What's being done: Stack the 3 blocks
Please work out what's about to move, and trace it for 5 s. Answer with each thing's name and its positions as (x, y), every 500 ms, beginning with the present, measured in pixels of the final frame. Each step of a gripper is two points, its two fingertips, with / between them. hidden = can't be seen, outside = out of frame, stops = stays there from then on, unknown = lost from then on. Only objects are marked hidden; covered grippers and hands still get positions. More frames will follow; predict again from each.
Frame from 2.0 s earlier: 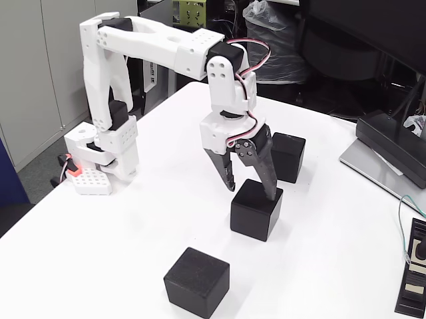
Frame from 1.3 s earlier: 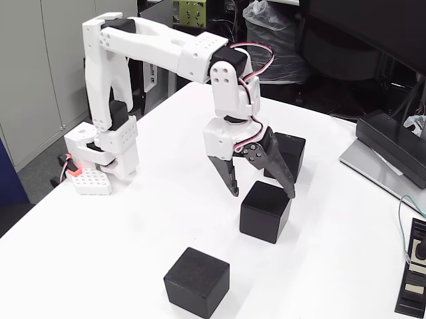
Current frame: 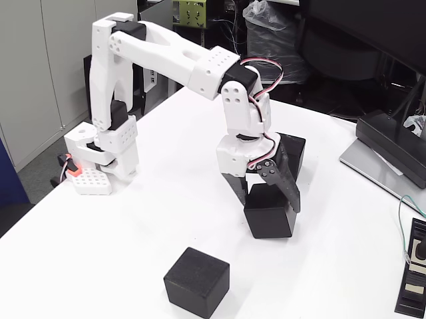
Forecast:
black cube block: (270, 210) (260, 206) (271, 148) (280, 103) (281, 112) (282, 121) (283, 129) (283, 132) stops
robot gripper: (246, 207)/(298, 211) (236, 202)/(286, 210) (245, 145)/(297, 143) (252, 101)/(305, 92) (255, 110)/(306, 104) (258, 119)/(306, 115) (261, 126)/(307, 123) (261, 125)/(310, 119) (249, 106)/(299, 93) (204, 165)/(268, 161) (152, 243)/(210, 259)

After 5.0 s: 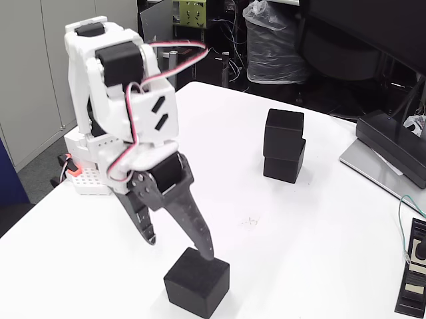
black cube block: (284, 134) (284, 134) (284, 134) (284, 134) (284, 134) (284, 134) (284, 134) (284, 134) (284, 134) (284, 134) (285, 154)
black cube block: (198, 282) (198, 282) (192, 280) (198, 282) (213, 233) (271, 148) (279, 78) (278, 91) (280, 96) (280, 98) hidden
robot gripper: (152, 243)/(210, 259) (162, 272)/(217, 290) (170, 270)/(228, 288) (172, 267)/(228, 286) (188, 219)/(244, 233) (241, 139)/(300, 136) (253, 81)/(302, 63) (256, 92)/(300, 80) (256, 94)/(304, 85) stops

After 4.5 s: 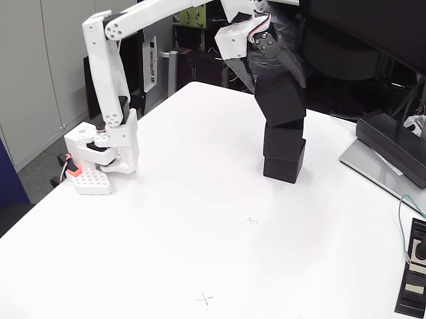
black cube block: (284, 134) (285, 154) (287, 174) (288, 183) stops
robot gripper: (256, 95)/(304, 87) (258, 95)/(305, 86) (260, 95)/(306, 84) (259, 88)/(295, 80) (251, 78)/(272, 73) (227, 72)/(239, 67) (203, 65)/(206, 60) (212, 136)/(214, 132) (226, 161)/(229, 158) (225, 164)/(228, 159) (224, 165)/(227, 160)

